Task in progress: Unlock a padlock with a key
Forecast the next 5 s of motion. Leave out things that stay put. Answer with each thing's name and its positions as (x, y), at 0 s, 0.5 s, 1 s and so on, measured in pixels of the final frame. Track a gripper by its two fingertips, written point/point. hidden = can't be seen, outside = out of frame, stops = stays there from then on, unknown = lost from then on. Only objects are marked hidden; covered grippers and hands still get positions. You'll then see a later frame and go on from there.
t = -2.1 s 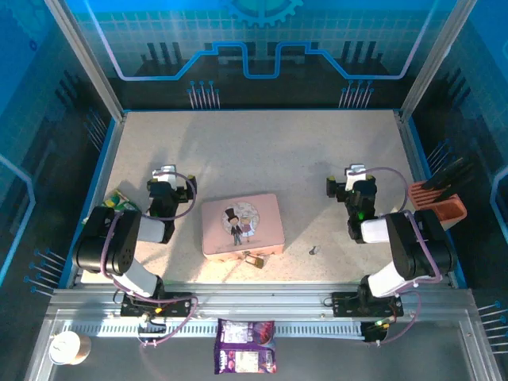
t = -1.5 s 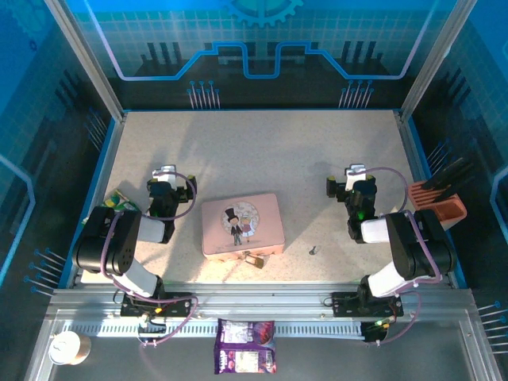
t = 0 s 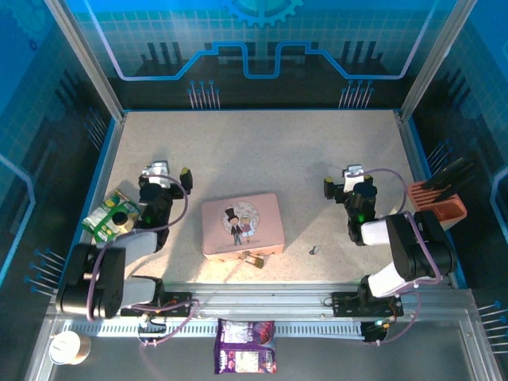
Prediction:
small silver key: (313, 251) (313, 251) (313, 251) (313, 251) hidden hidden hidden hidden hidden hidden (284, 211)
robot's left gripper: (150, 171)/(179, 168) (138, 162)/(164, 147) (168, 188)/(193, 175) (205, 211)/(232, 206) (203, 215)/(230, 209) (204, 214)/(231, 208) (205, 214)/(232, 209) (207, 213)/(234, 207) (209, 211)/(236, 205) (214, 208)/(241, 203) (239, 196)/(260, 190)
robot's right gripper: (334, 178)/(361, 178) (333, 154)/(364, 155) (339, 180)/(361, 192) (305, 221)/(329, 224) (317, 249)/(330, 253) (313, 250)/(321, 253) (313, 251)/(320, 253) (315, 252)/(320, 254) (316, 250)/(317, 250) (313, 236)/(313, 236) (291, 212)/(291, 212)

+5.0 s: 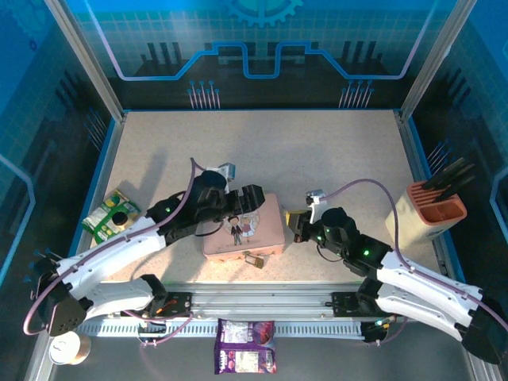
small silver key: (284, 211) (274, 199) (272, 193) (270, 187) (269, 184) (268, 187) (268, 189) (270, 190) (274, 190) (278, 190) (282, 190)
robot's left gripper: (238, 196)/(259, 191) (258, 192)/(270, 188) (252, 193)/(267, 187) (254, 197)/(270, 207) (265, 189)/(274, 200) (266, 188)/(272, 195) (266, 187)/(267, 188) (265, 188)/(265, 188) (268, 182)/(268, 182) (271, 182)/(271, 182) (277, 183)/(277, 183)
robot's right gripper: (291, 212)/(292, 212) (278, 201)/(279, 201) (281, 198)/(281, 198) (284, 176)/(284, 176) (274, 180)/(274, 181) (275, 182)/(275, 182) (274, 183)/(275, 183) (276, 185)/(279, 187) (296, 186)/(301, 191) (292, 185)/(294, 191) (289, 189)/(290, 195)

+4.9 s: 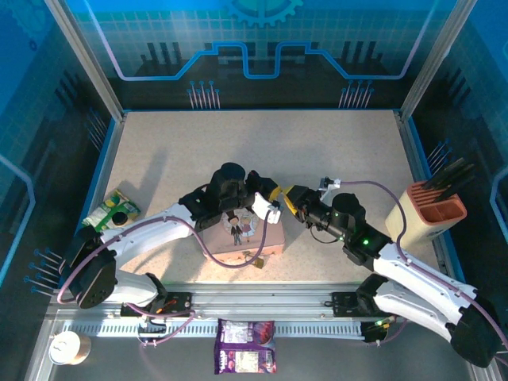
small silver key: (282, 190) (283, 190) (283, 190) (284, 190) (282, 184) (280, 178) (278, 176) (277, 176) stops
robot's left gripper: (277, 183)/(277, 184) (278, 184)/(278, 185) (279, 187)/(279, 187) (279, 184)/(278, 189) (258, 162)/(265, 171) (264, 164)/(273, 165) (270, 171)/(277, 169) (273, 171)/(277, 170) (275, 169)/(275, 169) (276, 167)/(276, 167) (275, 164)/(276, 164)
robot's right gripper: (288, 188)/(288, 194) (290, 190)/(291, 196) (289, 190)/(289, 193) (293, 190)/(293, 190) (300, 179)/(300, 179) (287, 177)/(287, 177) (284, 177)/(284, 177) (284, 177)/(284, 177) (284, 176)/(285, 177) (286, 174)/(286, 176) (283, 171)/(283, 172)

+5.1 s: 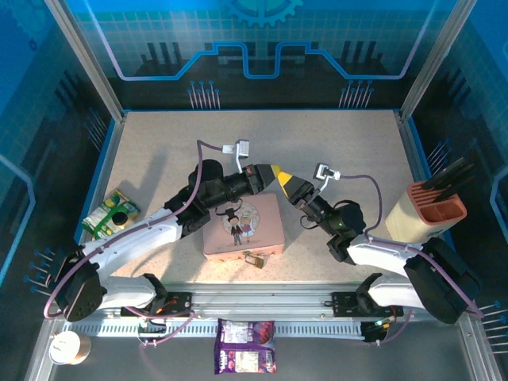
pink tin box: (243, 226) (243, 226) (243, 226) (243, 226) (242, 225) (240, 214) (240, 194) stops
brass padlock: (255, 260) (255, 260) (255, 260) (255, 260) (255, 260) (248, 252) (242, 231) hidden hidden hidden hidden
small silver key: (277, 171) (284, 175) (291, 181) (296, 202) (298, 206) (297, 210) (294, 210) (289, 212) (287, 213) stops
robot's left gripper: (275, 165)/(276, 165) (273, 167)/(274, 167) (224, 186)/(238, 183) (225, 259)/(240, 260) (235, 258)/(250, 256) (237, 238)/(251, 235) (236, 217)/(250, 216) (229, 225)/(246, 226) (236, 226)/(252, 226) (237, 227)/(245, 227) (237, 227)/(242, 227)
robot's right gripper: (283, 171)/(282, 172) (282, 174)/(282, 175) (298, 182)/(298, 182) (302, 202)/(303, 202) (305, 207)/(305, 208) (303, 211)/(304, 211) (301, 211)/(301, 211) (295, 213)/(295, 213) (291, 214)/(291, 214) stops

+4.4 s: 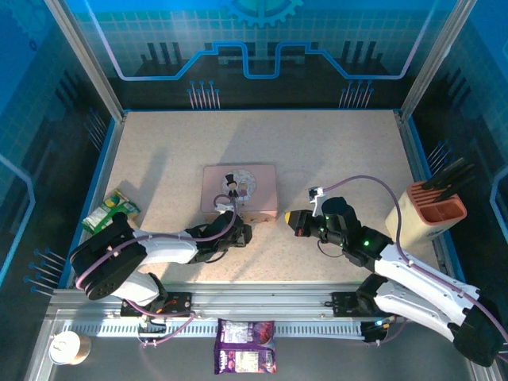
pink tin box: (240, 194) (240, 194) (240, 194) (245, 191) (248, 187) stops
small silver key: (285, 214) (285, 216) (286, 218) (283, 228) (270, 230) (269, 229) (268, 228) (268, 227) stops
robot's left gripper: (237, 226)/(246, 227) (237, 227)/(242, 227) (239, 227)/(243, 227) (248, 224)/(250, 223) (257, 218)/(259, 218) (258, 215)/(260, 214) (257, 213)/(259, 212) stops
robot's right gripper: (290, 214)/(291, 214) (291, 216)/(291, 216) (292, 219)/(292, 220) (288, 229)/(289, 229) (274, 231)/(275, 231) (273, 230)/(273, 230) (272, 229)/(272, 229) (272, 229)/(272, 229) (271, 227)/(271, 227) stops

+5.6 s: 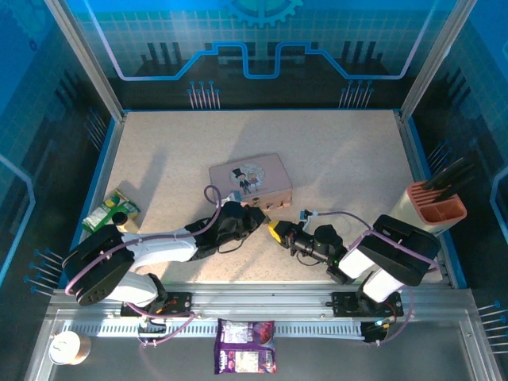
brass padlock: (262, 217) (263, 217) (260, 221) (257, 223) (257, 222) (258, 223) stops
small silver key: (268, 223) (269, 224) (268, 229) (264, 232) (264, 232) (264, 233) hidden hidden hidden (263, 233) (261, 235)
robot's left gripper: (261, 212)/(262, 211) (263, 213)/(264, 212) (260, 219)/(262, 218) (255, 220)/(256, 219) stops
robot's right gripper: (273, 223)/(273, 224) (273, 223)/(273, 223) (283, 214)/(283, 225) (295, 197)/(302, 203) (284, 232)/(295, 225) (270, 243)/(278, 234) (267, 239)/(273, 233) (267, 237)/(271, 233) (267, 234)/(269, 232) (267, 233)/(267, 232) (264, 235)/(265, 235)

